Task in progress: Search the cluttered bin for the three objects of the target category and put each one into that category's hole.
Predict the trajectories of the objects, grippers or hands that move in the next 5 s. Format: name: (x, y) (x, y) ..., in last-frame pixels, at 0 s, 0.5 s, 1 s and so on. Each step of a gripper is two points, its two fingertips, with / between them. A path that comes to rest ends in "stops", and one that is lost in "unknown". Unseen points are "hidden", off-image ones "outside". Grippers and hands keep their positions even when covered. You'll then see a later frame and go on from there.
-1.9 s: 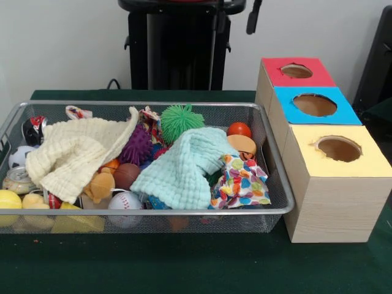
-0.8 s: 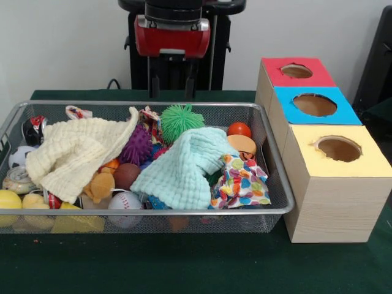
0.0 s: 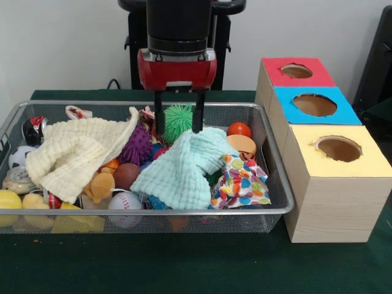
orange plush toy: (99, 187) (99, 187) (99, 187) (99, 187) (96, 186) (96, 185) (96, 184) (96, 183) (97, 182) (98, 181) (100, 178)
gripper: (191, 127)/(165, 129) (168, 157)/(141, 160) (136, 185)/(110, 188) (117, 199)/(91, 201) (98, 206)/(71, 208) (94, 208)/(69, 210) (100, 205)/(75, 208) (103, 204)/(77, 207) (104, 202)/(79, 206) (105, 200)/(80, 204) (107, 199)/(82, 202)

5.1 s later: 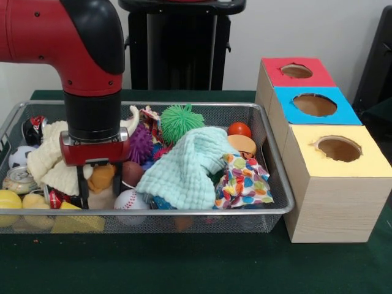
orange plush toy: (101, 178) (104, 174) (104, 168) (107, 173) (108, 173) (105, 171) (95, 166) (84, 158) (83, 156) (83, 159) (86, 157)
cream cloth: (78, 152) (78, 151) (78, 149) (78, 150) (78, 151) (78, 151) (76, 147) (73, 141) stops
gripper: (111, 195)/(86, 198) (116, 186)/(92, 190) (118, 180)/(94, 183) (124, 189)/(101, 192) (125, 188)/(102, 192) (117, 184)/(94, 187) (106, 180)/(82, 182) (93, 167)/(70, 169) (94, 168)/(73, 170) (91, 171)/(91, 171) (91, 171)/(91, 171)

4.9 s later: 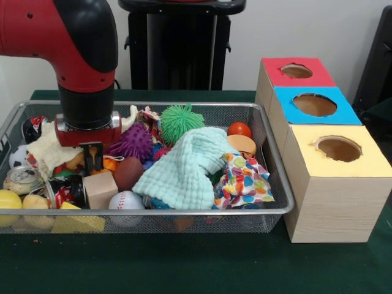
orange plush toy: (84, 158) (92, 151) (111, 143) (123, 136) (146, 121) (175, 101) (194, 80) (219, 52) (246, 37) (272, 45) (284, 46)
cream cloth: (73, 140) (75, 142) (78, 144) stops
gripper: (91, 172)/(91, 172) (101, 165)/(101, 165) (117, 158)/(117, 158) (134, 151)/(134, 151) (161, 139)/(161, 139) (192, 117)/(192, 117) (214, 90)/(214, 90) (238, 65)/(238, 65) (268, 44)/(268, 44) (293, 55)/(293, 55) (315, 57)/(315, 57)

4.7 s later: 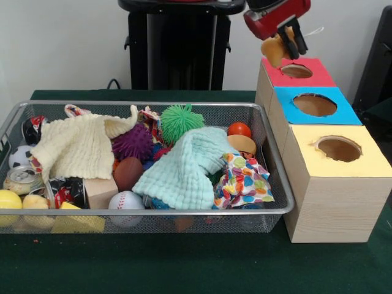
orange plush toy: (277, 47) (289, 45) (296, 48) (304, 48) (307, 48) (309, 47) (311, 47) (308, 48) (306, 50) (305, 53) (306, 56)
gripper: (303, 58)/(303, 58) (314, 55)/(314, 55) (315, 55)/(315, 55) (324, 56)/(324, 56) (328, 55)/(328, 55) (330, 53)/(330, 53) (330, 53)/(330, 53) (327, 54)/(327, 54) (326, 56)/(326, 56) (324, 58)/(324, 58) (327, 61)/(327, 61)

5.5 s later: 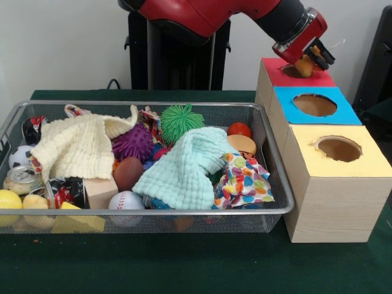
orange plush toy: (308, 61) (305, 65) (304, 69) (304, 69) (302, 69) (300, 68) (299, 67) hidden hidden hidden hidden
gripper: (330, 68)/(330, 68) (326, 73)/(326, 73) (325, 80)/(325, 80) (326, 80)/(326, 80) (324, 80)/(324, 80) (320, 78)/(320, 78) (320, 76)/(316, 81) (330, 68)/(316, 83) (326, 70)/(311, 85) (313, 74)/(297, 88) (304, 85)/(286, 98)

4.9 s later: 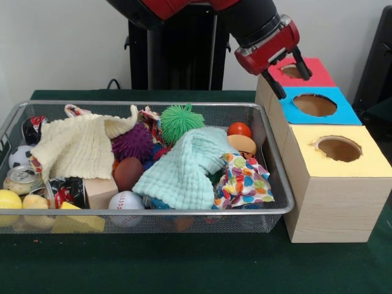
gripper: (304, 85)/(286, 98) (298, 99)/(278, 113) (280, 116)/(258, 129) (243, 138)/(218, 149) (203, 150)/(175, 157) (152, 161)/(121, 164) (123, 182)/(91, 182) (87, 190)/(54, 187) (56, 191)/(19, 187) outside outside

